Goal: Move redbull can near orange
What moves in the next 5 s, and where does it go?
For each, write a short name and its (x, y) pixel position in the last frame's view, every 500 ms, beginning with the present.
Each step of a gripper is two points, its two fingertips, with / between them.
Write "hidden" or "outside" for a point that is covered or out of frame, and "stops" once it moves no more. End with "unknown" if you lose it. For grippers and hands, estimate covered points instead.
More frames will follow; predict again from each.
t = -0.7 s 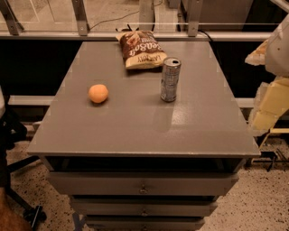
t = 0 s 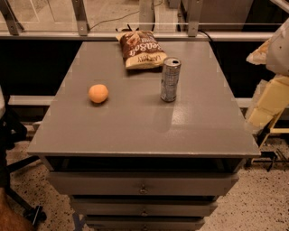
robot gripper with yellow fingers: (248, 129)/(247, 59) (238, 115)/(242, 53) (228, 101)/(237, 47) (217, 89)/(228, 42) (205, 82)/(211, 38) (201, 82)/(207, 38) (191, 81)/(196, 40) (182, 81)/(186, 42) (176, 82)/(178, 43) (170, 81)/(172, 48) (163, 75)/(164, 56)

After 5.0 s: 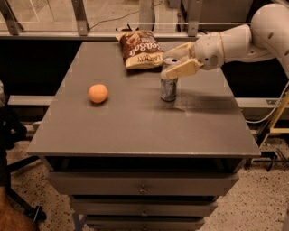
silver Red Bull can: (170, 79) (172, 71) (174, 63) (164, 61) (153, 59) (142, 60) (131, 64) (122, 74) (119, 78) (116, 80) (115, 81)
robot gripper with yellow fingers: (163, 75)/(164, 56) (164, 67)/(166, 48) (166, 58)/(168, 41) (156, 56)/(156, 40) (145, 55)/(145, 38) (133, 55)/(133, 39) (120, 58)/(120, 43) (111, 67)/(113, 53) (108, 70)/(110, 56) (105, 72)/(107, 58) (104, 73)/(106, 59)

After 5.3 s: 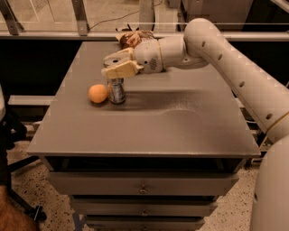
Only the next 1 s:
robot gripper with yellow fingers: (103, 73)/(105, 59) (103, 78)/(105, 58) (107, 86)/(112, 50)

